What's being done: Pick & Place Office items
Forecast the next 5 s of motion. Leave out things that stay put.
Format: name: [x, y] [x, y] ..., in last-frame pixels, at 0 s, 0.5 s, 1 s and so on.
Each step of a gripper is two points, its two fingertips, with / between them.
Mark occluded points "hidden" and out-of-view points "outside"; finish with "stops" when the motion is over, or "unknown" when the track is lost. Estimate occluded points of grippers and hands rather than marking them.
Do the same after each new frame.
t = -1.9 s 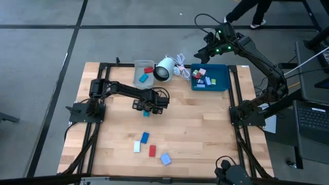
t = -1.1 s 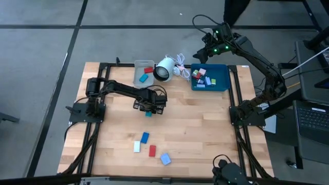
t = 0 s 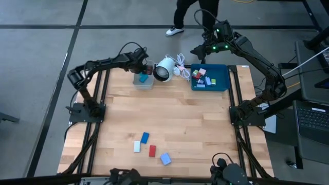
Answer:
dark blue eraser: [145, 138] [145, 138] [145, 138] [145, 138] [145, 138] [144, 138] [144, 138] hidden hidden [146, 75] [150, 80]
robot's left gripper: [141, 71]/[146, 72] [143, 72]/[150, 74] [139, 96]/[148, 99] [141, 127]/[150, 130] [142, 134]/[151, 137] [141, 137]/[150, 139] [145, 134]/[149, 135] [150, 97]/[155, 98] [144, 67]/[148, 68] [146, 73]/[151, 75] [144, 72]/[153, 74]
robot's right gripper: [190, 52]/[194, 49] [190, 52]/[194, 49] [186, 52]/[190, 50] [182, 56]/[186, 53] stops

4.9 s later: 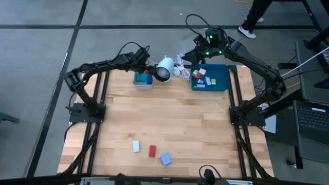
white eraser: [136, 146] [136, 146] [136, 146] [136, 146] hidden hidden hidden hidden hidden [149, 73] hidden
robot's left gripper: [145, 70]/[153, 72] [132, 98]/[142, 100] [132, 137]/[142, 137] [133, 142]/[143, 142] [130, 145]/[140, 145] [134, 147]/[143, 147] [139, 145]/[144, 146] [149, 103]/[154, 104] [150, 67]/[154, 68] [147, 69]/[151, 70] [152, 69]/[160, 72]
robot's right gripper: [182, 58]/[185, 55] [181, 59]/[184, 56] [179, 62]/[182, 59] [177, 67]/[180, 64] [178, 69]/[181, 65] [179, 70]/[182, 67] [179, 71]/[182, 67] [179, 70]/[182, 66] [179, 69]/[182, 65] [179, 67]/[182, 63] [179, 65]/[182, 62]

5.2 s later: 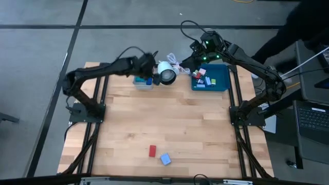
red eraser: [152, 151] [152, 151] [152, 151] hidden hidden hidden hidden hidden hidden hidden [148, 76]
robot's left gripper: [153, 75]/[161, 79] [151, 108]/[160, 112] [158, 144]/[168, 143] [150, 148]/[162, 147] [147, 150]/[158, 150] [149, 152]/[157, 153] [157, 139]/[162, 139] [149, 102]/[155, 104] [151, 68]/[156, 70] [145, 68]/[149, 69] [146, 75]/[150, 76]
robot's right gripper: [179, 65]/[182, 62] [179, 67]/[182, 63] [180, 70]/[181, 66] [181, 72]/[182, 68] [181, 72]/[182, 68] stops

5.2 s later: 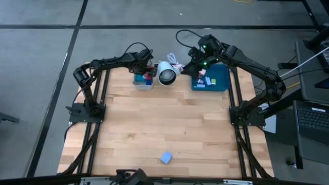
robot's left gripper: [144, 74]/[151, 75] [149, 62]/[156, 66] [133, 48]/[138, 53] [128, 59]/[133, 64] [130, 62]/[134, 69] [131, 62]/[134, 70] [131, 61]/[135, 66] [129, 66]/[133, 71] [128, 68]/[132, 74] stops
robot's right gripper: [181, 74]/[183, 69] [165, 71]/[168, 68] [149, 112]/[154, 112] [156, 145]/[164, 145] [144, 155]/[152, 158] [158, 157]/[166, 153] [165, 160]/[168, 150] [161, 160]/[164, 149] [163, 164]/[167, 153] [164, 163]/[168, 153] [166, 165]/[171, 155]

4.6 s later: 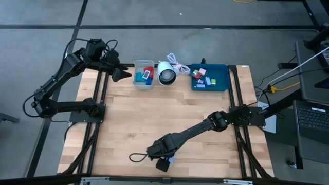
light blue block: [169, 159] [168, 163] [167, 167] [177, 162] [184, 157] [185, 157] [185, 157] [185, 157] hidden hidden hidden
robot's right gripper: [165, 162]/[169, 152] [164, 166]/[169, 157] [162, 170]/[169, 161] [160, 159]/[168, 152] [161, 142]/[166, 136] [172, 143]/[182, 139] [161, 156]/[172, 159] [177, 155]/[184, 147] [182, 151]/[179, 140] [186, 158]/[182, 148] [185, 162]/[182, 152]

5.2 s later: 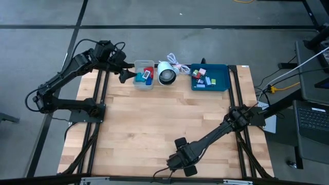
robot's left gripper: [133, 67]/[137, 75] [133, 67]/[137, 75] [133, 67]/[137, 75] [133, 67]/[137, 75] [133, 67]/[137, 75] [133, 61]/[138, 69] [131, 51]/[136, 58] [129, 50]/[134, 57] [129, 51]/[133, 58] [129, 51]/[134, 58] [115, 37]/[121, 44]
robot's right gripper: [186, 163]/[182, 153] [186, 163]/[182, 153] [184, 158]/[182, 151] [173, 141]/[173, 134] [181, 100]/[185, 93] [189, 69]/[194, 63] [199, 64]/[205, 61] [205, 71]/[211, 70] [207, 74]/[213, 73] [207, 71]/[218, 68] [197, 62]/[203, 57]

